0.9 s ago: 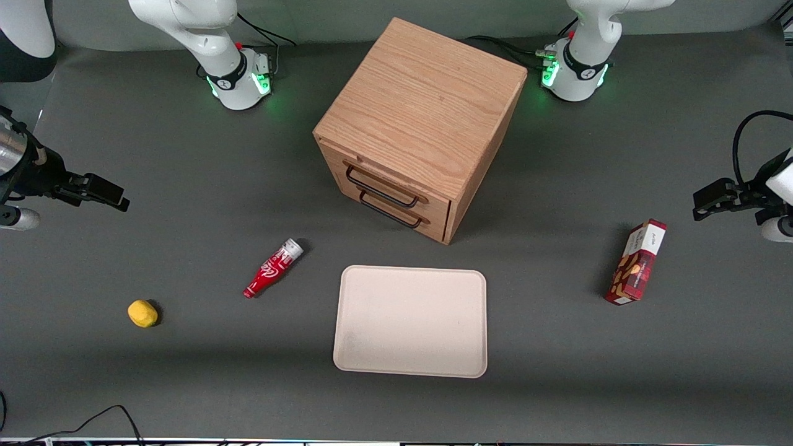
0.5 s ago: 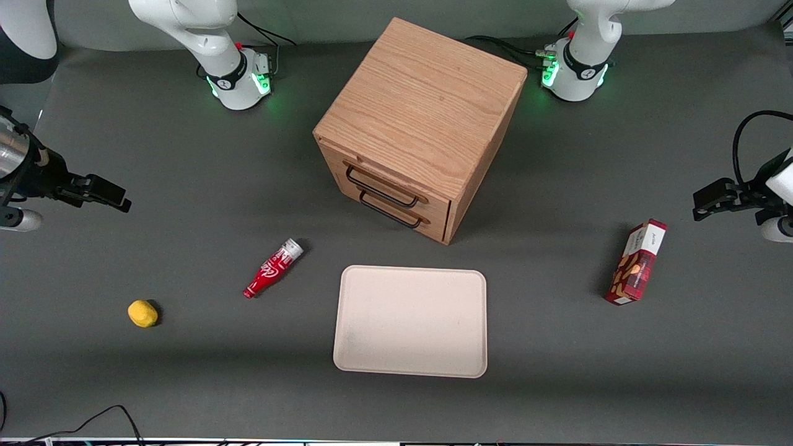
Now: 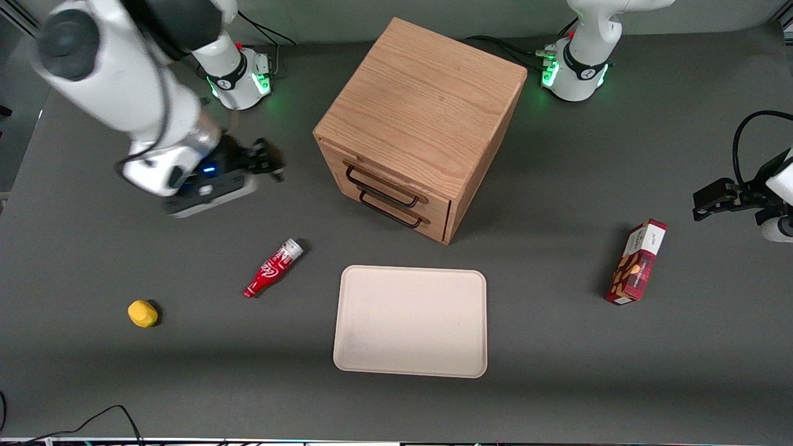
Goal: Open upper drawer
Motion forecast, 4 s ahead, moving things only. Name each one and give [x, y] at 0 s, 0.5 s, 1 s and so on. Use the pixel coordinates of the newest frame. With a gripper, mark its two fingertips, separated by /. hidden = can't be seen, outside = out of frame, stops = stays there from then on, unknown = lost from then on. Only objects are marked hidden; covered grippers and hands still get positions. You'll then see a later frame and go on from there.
wooden upper drawer with black handle: [410, 139] [410, 139] [410, 139] [410, 139] [410, 139] [397, 163] [383, 188] [368, 211] [354, 233]
gripper: [234, 195]/[278, 178] [314, 190]/[352, 163] [344, 206]/[375, 175] [349, 215]/[375, 184] [350, 225]/[374, 195] [327, 250]/[351, 218] [285, 286]/[315, 257] [263, 307]/[295, 278] [238, 318]/[272, 288]

